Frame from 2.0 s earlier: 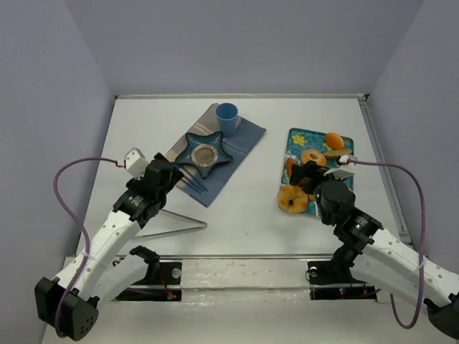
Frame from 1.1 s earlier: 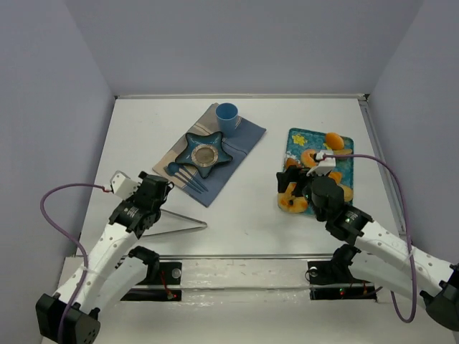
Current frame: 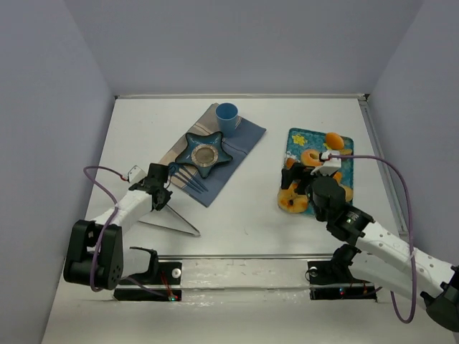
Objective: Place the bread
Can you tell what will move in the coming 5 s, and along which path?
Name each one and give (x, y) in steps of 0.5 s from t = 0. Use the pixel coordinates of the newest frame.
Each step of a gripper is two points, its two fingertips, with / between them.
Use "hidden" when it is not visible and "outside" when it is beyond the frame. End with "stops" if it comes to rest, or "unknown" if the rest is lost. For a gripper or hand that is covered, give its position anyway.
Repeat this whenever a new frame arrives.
metal tongs: (164, 216) (175, 194) (213, 175) (237, 171) (244, 170) (238, 170) (239, 169) (246, 163) (265, 155) (287, 173) (305, 187)
robot's left gripper: (163, 201)/(163, 201) (173, 176)/(173, 176) (226, 165)/(226, 165) (248, 182)/(248, 182) (256, 180)/(256, 180) (247, 180)/(247, 180) (245, 173)/(246, 176) (244, 162)/(254, 183) (213, 150)/(232, 158) (189, 155)/(212, 153) (176, 161)/(199, 157)
robot's right gripper: (283, 168)/(308, 170) (262, 179)/(283, 170) (241, 209)/(247, 188) (237, 219)/(238, 199) (234, 217)/(231, 195) (230, 204)/(228, 188) (229, 201)/(227, 191) (230, 186)/(231, 179) (253, 172)/(260, 172) (281, 198)/(296, 200) (301, 197)/(320, 201)

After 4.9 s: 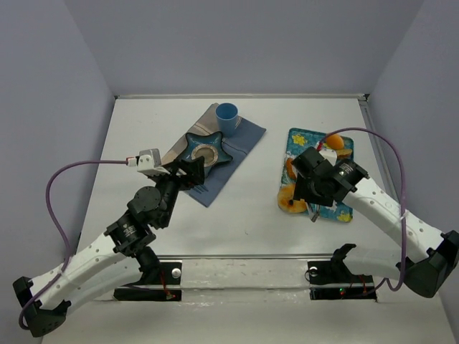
metal tongs: (305, 186) (306, 188) (306, 190) (311, 191) (315, 188) (314, 188) (311, 188) (311, 187) (311, 186) (296, 167) (222, 156)
dark brown bread roll: hidden hidden hidden (305, 178) (305, 178) (305, 178) (305, 178) hidden hidden (291, 140) (207, 133)
robot's left gripper: (178, 160)/(201, 156) (173, 162)/(195, 158) (172, 163)/(194, 159) (158, 166)/(178, 160) (150, 170)/(167, 162) (150, 170)/(167, 162) stops
robot's right gripper: (299, 197)/(317, 201) (296, 195)/(313, 198) (298, 201)/(313, 204) (305, 203)/(314, 205) (310, 200)/(318, 202) (306, 199)/(319, 203) (300, 200)/(314, 205) (296, 204)/(310, 208) (302, 200)/(313, 203) (290, 180)/(300, 181) (227, 171)/(235, 168)

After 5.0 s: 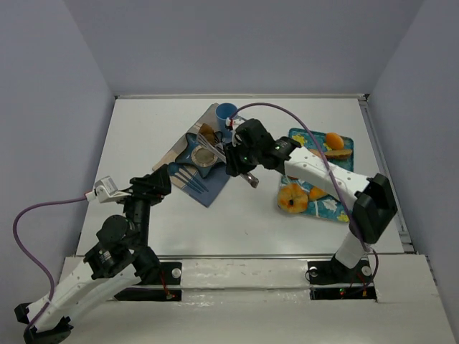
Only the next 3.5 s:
metal tongs: (222, 156) (220, 158) (246, 156) (276, 157) (275, 170) (271, 178) (265, 183) (261, 187)
dark brown bread roll: (207, 133) (204, 144) (199, 148) (195, 150) stops
robot's left gripper: (148, 174)/(165, 164) (144, 175)/(160, 164) (140, 177)/(154, 166) (141, 177)/(155, 166) (141, 177)/(156, 166) (142, 177)/(157, 166) (142, 177)/(157, 166) (151, 177)/(169, 166)
robot's right gripper: (227, 171)/(235, 168) (221, 174)/(232, 169) (225, 169)/(236, 165) (269, 169)/(280, 169) (276, 183)/(287, 184) (260, 191)/(275, 192) (253, 191)/(275, 193) (277, 164)/(300, 169)

